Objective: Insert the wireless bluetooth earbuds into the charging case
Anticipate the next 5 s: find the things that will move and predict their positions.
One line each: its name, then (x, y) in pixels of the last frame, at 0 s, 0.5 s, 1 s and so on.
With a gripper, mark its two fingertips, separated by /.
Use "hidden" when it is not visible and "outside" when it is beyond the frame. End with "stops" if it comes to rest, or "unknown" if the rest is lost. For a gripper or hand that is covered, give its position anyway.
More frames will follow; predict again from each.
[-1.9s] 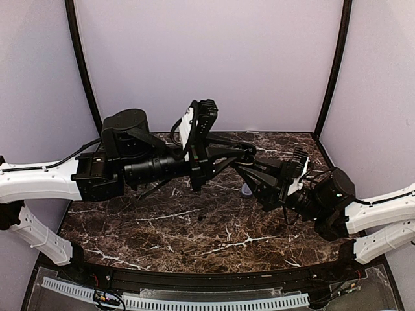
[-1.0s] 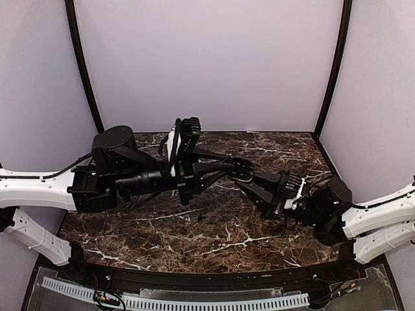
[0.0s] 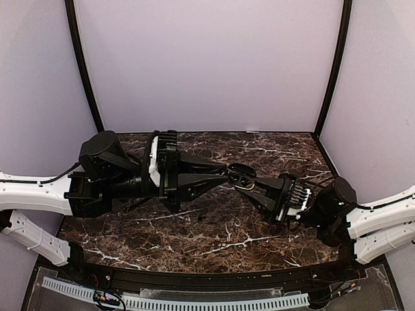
black charging case: (241, 176) (241, 177) (241, 177) (241, 175) (241, 174) (241, 171) (241, 170) (241, 168) (243, 164) (245, 161) (246, 160)
black earbud: (228, 174) (231, 174) (233, 174) (235, 173) (236, 171) (236, 170) (236, 169) (236, 167) (238, 166) (240, 164) (240, 162)
robot's left gripper: (226, 168)/(226, 177) (229, 166)/(231, 174) (230, 166)/(231, 174) (231, 164)/(233, 172) (232, 162)/(233, 170) (233, 164)/(234, 172) (231, 160)/(233, 168) (232, 157)/(234, 165) (234, 156)/(237, 166) (233, 154)/(238, 168) (227, 151)/(236, 175)
robot's right gripper: (238, 187)/(242, 178) (239, 188)/(242, 178) (237, 189)/(241, 179) (237, 189)/(240, 180) (237, 187)/(240, 177) (237, 184)/(240, 174) (236, 184)/(239, 175) (236, 182)/(239, 173) (238, 178)/(241, 170) (241, 174)/(244, 166) (243, 172)/(246, 163)

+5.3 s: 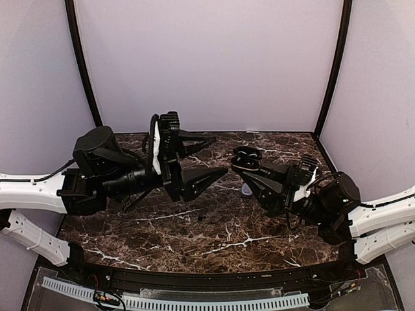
black charging case: (246, 159) (243, 165) (242, 168) (240, 171) (238, 174) (240, 172) (240, 172) (239, 170) (241, 165) (242, 156) (239, 157)
black earbud: (241, 161) (238, 168) (237, 171) (235, 175) (234, 177) (234, 175) (235, 175) (234, 173) (235, 167) (237, 158) (234, 159)
robot's left gripper: (215, 140)/(227, 169) (217, 141)/(234, 178) (216, 141)/(233, 177) (218, 142)/(235, 177) (221, 144)/(238, 180) (206, 134)/(222, 171) (217, 140)/(235, 175) (215, 140)/(235, 173) (209, 134)/(225, 161) (223, 151)/(234, 173) (226, 151)/(235, 166)
robot's right gripper: (243, 171)/(246, 163) (240, 179)/(242, 170) (239, 182)/(241, 173) (237, 186)/(239, 177) (237, 187)/(239, 178) (238, 184)/(240, 175) (237, 185)/(239, 176) (237, 184)/(239, 175) (238, 177)/(241, 169) (240, 166)/(244, 159) (236, 168)/(241, 161)

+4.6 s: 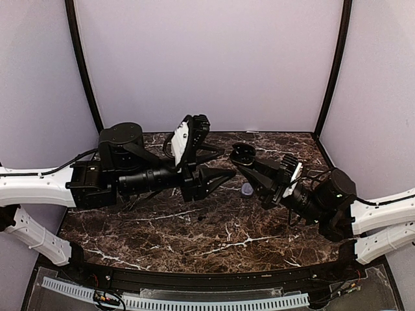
black charging case: (243, 154) (238, 157) (237, 159) (237, 158) (237, 158) (236, 157) (234, 158) stops
black earbud: (237, 156) (233, 159) (232, 160) (232, 159) (232, 159) (231, 158) (229, 158) hidden hidden hidden hidden
robot's left gripper: (224, 152)/(235, 172) (227, 151)/(235, 165) (228, 152)/(235, 162) (231, 152)/(235, 158) (231, 152)/(235, 157) (227, 148)/(231, 153) (220, 133)/(223, 138) (232, 146)/(235, 152) (235, 151)/(238, 156) (235, 153)/(238, 159) (235, 155)/(238, 160)
robot's right gripper: (240, 165)/(244, 158) (235, 169)/(240, 162) (234, 171)/(239, 163) (234, 170)/(239, 162) (234, 168)/(239, 161) (233, 167)/(238, 160) (231, 169)/(236, 162) (229, 169)/(235, 162) stops

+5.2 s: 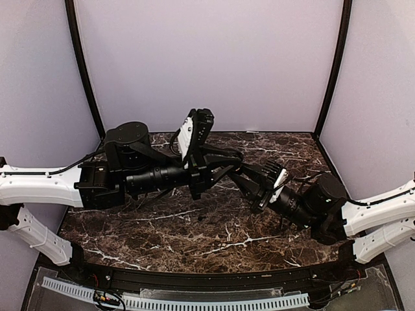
robot's left gripper: (236, 156)/(239, 161) (236, 155)/(239, 160) (235, 154)/(240, 162) (234, 152)/(240, 162) (232, 150)/(240, 161) (231, 147)/(241, 162) (227, 140)/(240, 161) (221, 138)/(235, 161) (219, 140)/(235, 164) (219, 144)/(236, 167) (219, 144)/(236, 167)

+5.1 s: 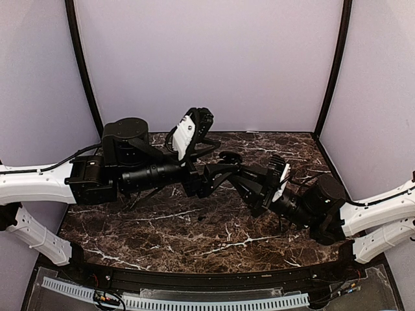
black charging case: (230, 163) (232, 161) (233, 161) (246, 162) (259, 164) (280, 161) (280, 165) stops
black earbud: hidden hidden hidden hidden (257, 166) (275, 162) (275, 166) stops
robot's left gripper: (219, 144)/(236, 167) (218, 144)/(236, 166) (218, 144)/(235, 166) (211, 137)/(230, 156) (203, 139)/(217, 164) (194, 178)/(207, 187) (184, 220)/(196, 226) (195, 224)/(206, 226) (198, 213)/(209, 213) (199, 205)/(211, 205) (198, 216)/(210, 216)
robot's right gripper: (227, 174)/(231, 167) (229, 174)/(233, 166) (231, 174)/(235, 167) (233, 176)/(237, 169) (254, 175)/(257, 167) (285, 169)/(288, 163) (275, 177)/(278, 171) stops

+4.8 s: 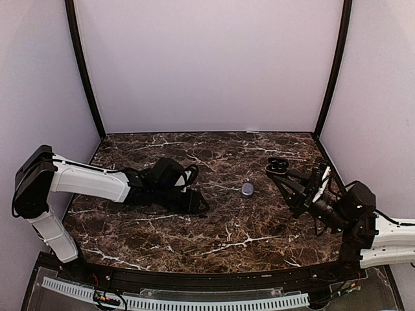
black charging case: (277, 167) (278, 166) (278, 166) (278, 166) (277, 166) (277, 167) (275, 168) (272, 171) (266, 174) (261, 169) (258, 167)
black earbud: (272, 168) (273, 167) (273, 167) (273, 167) (273, 167) (272, 168) (271, 169) (267, 173) (261, 176) (256, 171) (253, 168)
black earbud: (203, 216) hidden (207, 216) (208, 215) (208, 215) (209, 216) (209, 211) (209, 181) (213, 154) (231, 159) (243, 163)
robot's left gripper: (196, 209)/(208, 208) (198, 223)/(210, 222) (204, 212)/(216, 211) (203, 205)/(211, 207) (203, 210)/(211, 213) (207, 212)/(214, 215) (207, 213)/(211, 215) (210, 195)/(213, 197) (211, 141)/(213, 144) (236, 150)/(238, 153) (241, 152)/(243, 156)
robot's right gripper: (274, 176)/(278, 171) (275, 176)/(279, 171) (275, 176)/(279, 171) (275, 175)/(279, 170) (274, 176)/(278, 171) (274, 176)/(278, 171) (274, 176)/(278, 171) (272, 178)/(276, 173) (264, 185)/(267, 178) (258, 179)/(261, 171) (257, 177)/(259, 169)

